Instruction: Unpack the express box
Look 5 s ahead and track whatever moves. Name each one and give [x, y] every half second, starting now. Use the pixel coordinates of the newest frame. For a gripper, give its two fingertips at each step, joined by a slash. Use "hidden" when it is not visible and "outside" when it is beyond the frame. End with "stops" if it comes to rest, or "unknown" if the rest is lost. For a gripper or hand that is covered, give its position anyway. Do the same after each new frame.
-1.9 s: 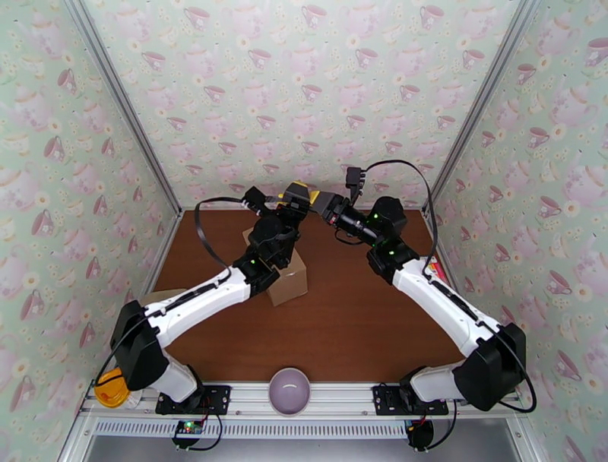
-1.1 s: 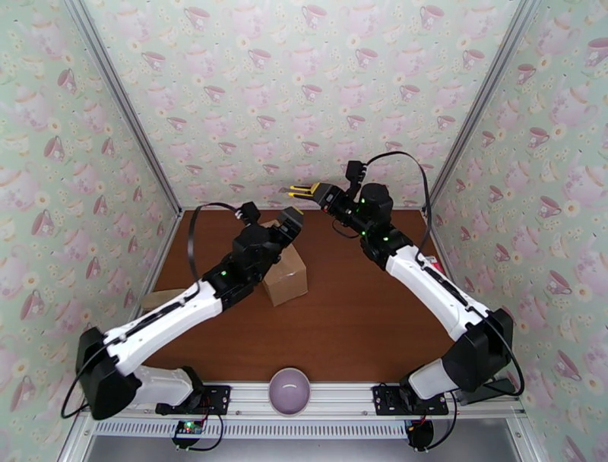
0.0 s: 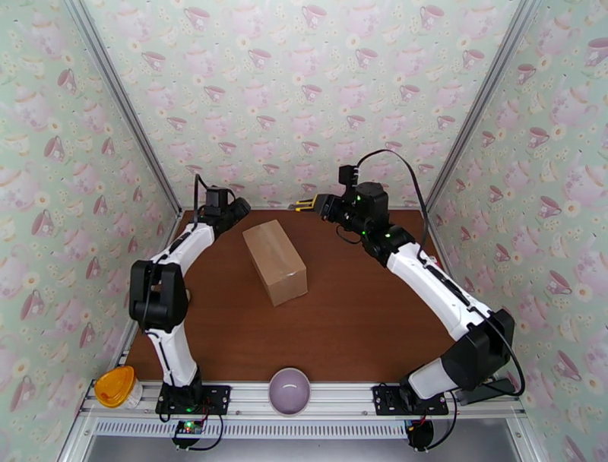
brown cardboard box: [275, 262] [282, 267] [290, 274] [292, 277] [292, 277] [292, 277] [292, 277] [293, 276] [294, 275] [292, 275] [289, 277]
yellow utility knife: [305, 206] [302, 217] [299, 227] [292, 237] [287, 238] [284, 236] [282, 234] [280, 235] stops
left gripper: [243, 201]/[249, 207] [258, 209]/[264, 216] [273, 217]/[278, 224] [262, 219]/[267, 227] [256, 232]/[262, 240] [258, 241]/[263, 250] stops
right gripper: [298, 202]/[296, 209] [296, 213]/[295, 220] [294, 223]/[294, 231] [286, 233]/[287, 240] [282, 235]/[283, 241] [280, 234]/[282, 239] [277, 231]/[279, 237] [275, 232]/[277, 238] [272, 232]/[275, 238] stops

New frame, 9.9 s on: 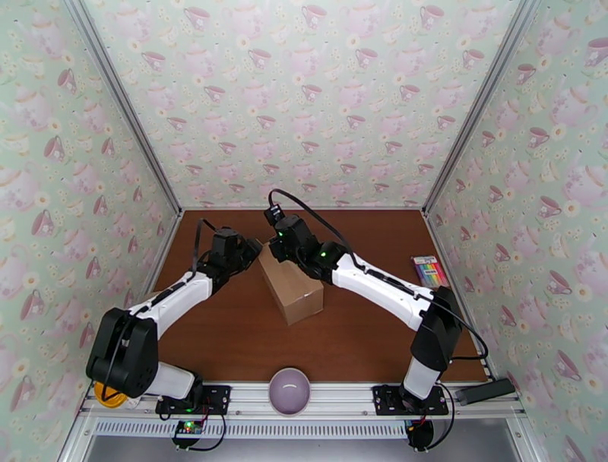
left gripper: [257, 240]/[262, 247] [257, 240]/[262, 247] [256, 242]/[261, 250] [256, 243]/[262, 251] [259, 244]/[265, 252] [263, 245]/[268, 253] [264, 246]/[270, 254] [263, 247]/[269, 255] [264, 246]/[270, 254] [267, 240]/[273, 249] [269, 240]/[274, 249]

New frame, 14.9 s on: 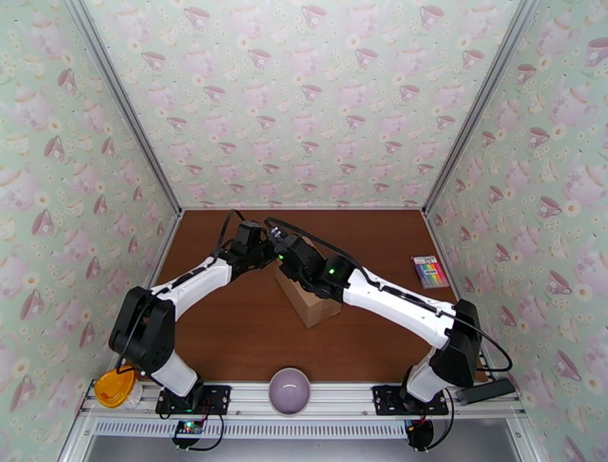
left gripper: [279, 238]/[285, 247] [279, 237]/[285, 246] [279, 237]/[285, 246] [278, 236]/[284, 245] [278, 234]/[284, 243] [277, 233]/[283, 244] [283, 238]/[288, 247] [285, 240]/[290, 249] [288, 239]/[293, 249] [291, 237]/[296, 247] [294, 235]/[299, 245]
right gripper: [284, 263]/[287, 269] [285, 264]/[288, 270] [287, 266]/[290, 272] [291, 270]/[294, 276] [295, 273]/[298, 279] [296, 275]/[299, 280] [296, 275]/[299, 280] [297, 275]/[300, 280] [299, 276]/[302, 281] [301, 277]/[304, 283] [304, 278]/[307, 284]

